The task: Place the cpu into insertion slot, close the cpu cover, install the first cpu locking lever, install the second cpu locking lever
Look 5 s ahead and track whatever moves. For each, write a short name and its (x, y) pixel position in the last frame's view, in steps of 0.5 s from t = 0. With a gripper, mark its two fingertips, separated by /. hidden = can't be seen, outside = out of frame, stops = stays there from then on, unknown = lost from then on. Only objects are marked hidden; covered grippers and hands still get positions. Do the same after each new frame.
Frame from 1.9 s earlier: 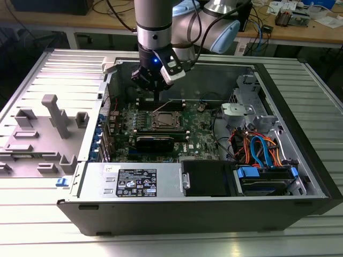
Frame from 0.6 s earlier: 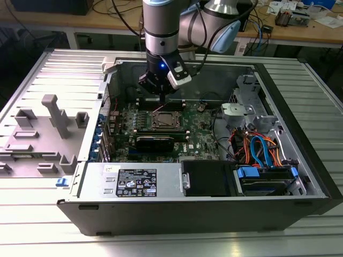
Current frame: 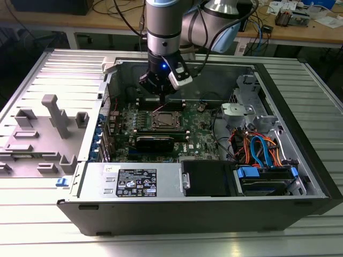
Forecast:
gripper: (162, 103)/(162, 103) (163, 103)/(162, 103) (164, 103)/(163, 103) (164, 103)/(163, 103) (164, 103)/(163, 103) (165, 104)/(165, 104) (167, 105)/(167, 105) (169, 107)/(169, 107) (170, 108)/(170, 108) stops

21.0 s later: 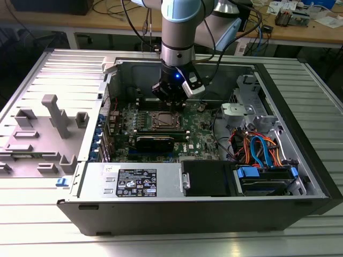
gripper: (172, 110)/(172, 110) (173, 109)/(173, 109) (173, 112)/(173, 112) (173, 113)/(173, 113) (173, 113)/(173, 113) (173, 112)/(173, 112) (173, 113)/(173, 113) (173, 117)/(173, 117) (173, 120)/(173, 121) stops

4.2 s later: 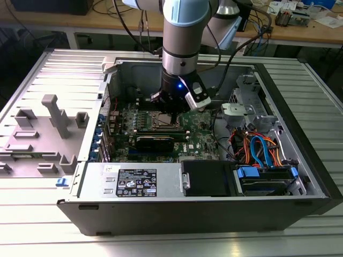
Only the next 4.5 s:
gripper: (173, 121)/(173, 121) (173, 121)/(173, 121) (173, 122)/(173, 122) (172, 123)/(172, 123) (171, 123)/(170, 123) (169, 123)/(168, 123) (167, 123)/(167, 123) stops

